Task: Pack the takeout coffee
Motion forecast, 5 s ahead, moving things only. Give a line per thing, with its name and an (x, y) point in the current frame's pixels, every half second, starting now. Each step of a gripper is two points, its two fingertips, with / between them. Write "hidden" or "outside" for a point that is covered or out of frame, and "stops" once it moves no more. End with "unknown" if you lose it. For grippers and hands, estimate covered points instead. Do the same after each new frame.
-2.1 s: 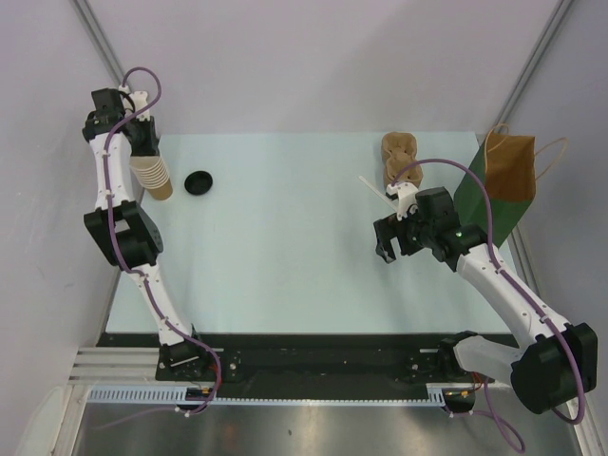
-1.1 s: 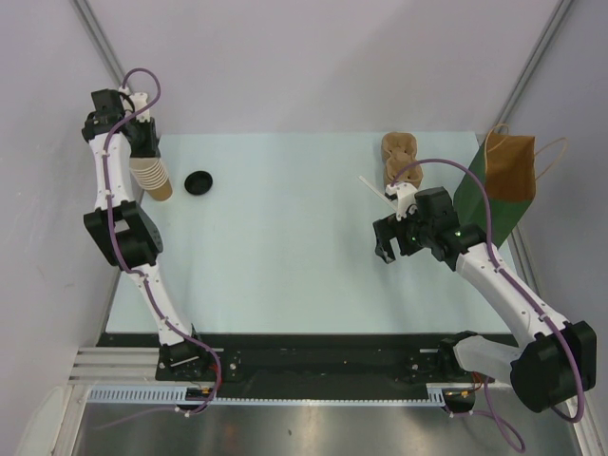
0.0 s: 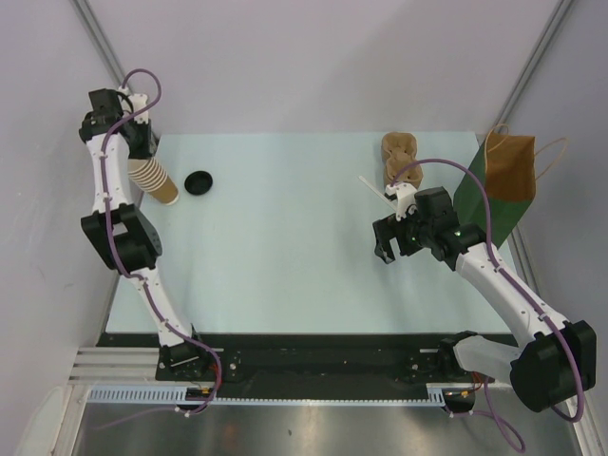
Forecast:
stack of paper cups: (153, 178) (157, 190) (171, 208) (207, 226) (223, 243) (227, 247) (229, 248) (229, 248) (228, 249) (224, 252) (222, 253)
single brown paper cup: (143, 166) (145, 179) (157, 194) (198, 214) (218, 234) (222, 238) (223, 239) (223, 240) (223, 240) (218, 229) (213, 212)
robot's left gripper: (150, 157)/(150, 157) (148, 161)/(148, 161) (163, 183)/(163, 183) (203, 204)/(203, 204) (226, 231)/(226, 231) (227, 234)/(227, 234) (232, 238)/(232, 238) (233, 239)/(233, 239) (232, 239)/(232, 239) (229, 226)/(229, 226) (218, 204)/(218, 204)
robot's right gripper: (376, 251)/(403, 237) (376, 251)/(403, 237) (372, 254)/(398, 239) (351, 259)/(373, 245) (309, 232)/(328, 229) (256, 219)/(275, 221) (241, 227)/(260, 231) (237, 230)/(254, 236) (235, 232)/(253, 237) stops

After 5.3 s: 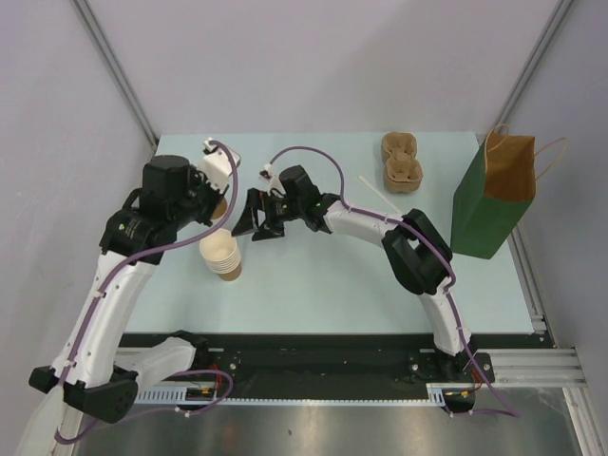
stack of paper cups: (220, 254) (220, 254) (220, 254) (220, 254) (220, 254) (220, 254) (220, 254) (216, 254) (175, 210) (163, 198) (164, 203)
single brown paper cup: (209, 201) (251, 210) hidden hidden hidden (307, 245) stops
robot's left gripper: (217, 197)/(217, 197) (248, 194)/(248, 194) (307, 236)/(307, 236) (320, 255)/(320, 255) (306, 239)/(324, 269) (182, 197)/(213, 207) (190, 244)/(213, 249) (203, 253)/(210, 254) (165, 205)/(166, 205) (150, 197)/(151, 197) (143, 203)/(161, 203)
robot's right gripper: (233, 235)/(252, 239) (265, 192)/(282, 198) (368, 168)/(391, 170) (375, 177)/(400, 176) (375, 177)/(399, 176) (375, 179)/(399, 178) (374, 180)/(398, 180) stops

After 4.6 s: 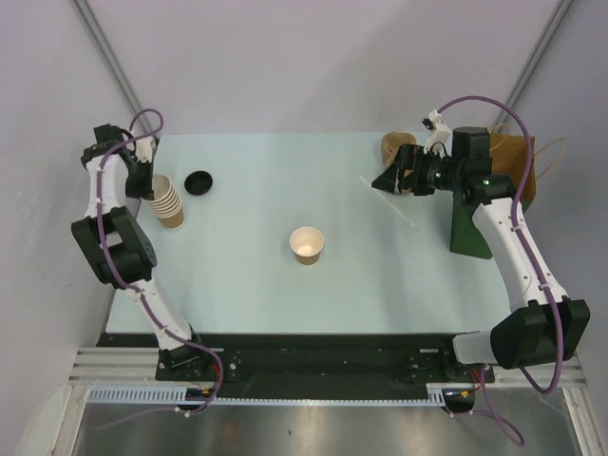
black cup lid: (199, 182) (199, 182) (199, 182) (199, 182) (199, 182) (200, 183) (213, 173) (261, 149) (289, 186) (298, 204) (308, 233)
robot's left gripper: (152, 200)/(153, 200) (133, 198)/(163, 198) (121, 120)/(160, 131) (202, 161)/(226, 176) (205, 178)/(219, 186) (206, 186)/(212, 190) (226, 179)/(226, 179) (267, 160)/(267, 160) (283, 191)/(283, 191) (294, 217)/(294, 217) (301, 245)/(301, 245)
robot's right gripper: (374, 184)/(397, 184) (373, 184)/(396, 184) (373, 184)/(396, 184) (374, 184)/(398, 183) (373, 187)/(396, 187) (373, 187)/(396, 187) (375, 187)/(399, 185) (384, 187)/(407, 175) (373, 199)/(387, 183) (352, 206)/(359, 184) (328, 233)/(330, 214)

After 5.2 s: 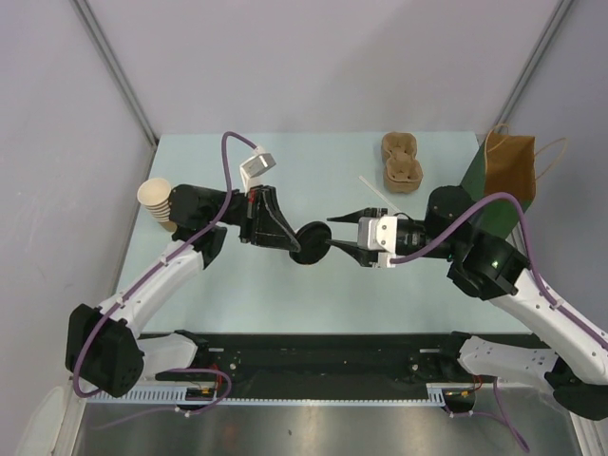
black cup lid: (311, 242) (311, 245) (312, 246) (313, 240) (313, 233) (310, 230) (307, 228) (307, 239) stops
robot's left gripper: (301, 247)/(301, 247) (302, 249)/(302, 249) (304, 250)/(304, 250) (309, 241)/(298, 251) (244, 156)/(266, 167) (236, 185)/(261, 186) (258, 206)/(274, 207) (264, 207)/(277, 207) stops
robot's right gripper: (326, 238)/(327, 219) (324, 239)/(324, 223) (320, 238)/(320, 231) (320, 232)/(320, 232) (327, 217)/(327, 217) (315, 213)/(315, 213) (314, 216)/(314, 216) (313, 226)/(313, 226) stops

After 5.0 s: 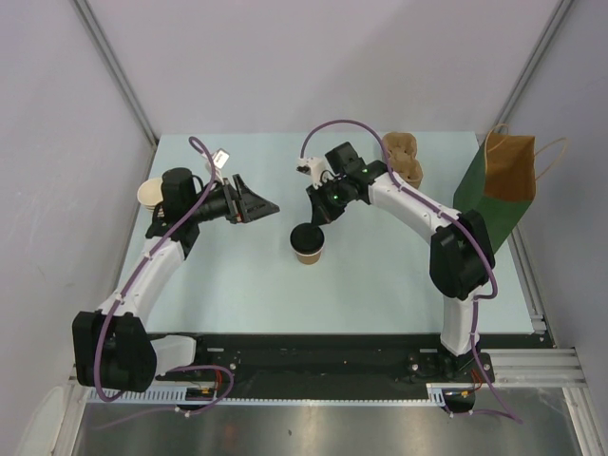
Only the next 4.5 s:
robot's left gripper: (266, 208)/(278, 207) (266, 210)/(278, 208) (267, 211)/(278, 209) (267, 211)/(278, 209) (286, 222)/(287, 222) (306, 231)/(306, 231) (309, 242)/(309, 242) (308, 243)/(308, 243) (308, 242)/(308, 242) (307, 234)/(307, 234)
robot's right gripper: (314, 224)/(314, 224) (314, 224)/(314, 224) (314, 225)/(314, 225) (312, 228)/(317, 223) (326, 210)/(329, 209) (307, 236)/(307, 236) (310, 240)/(310, 240) (310, 241)/(310, 241) (309, 241)/(309, 241) (307, 233)/(307, 233)

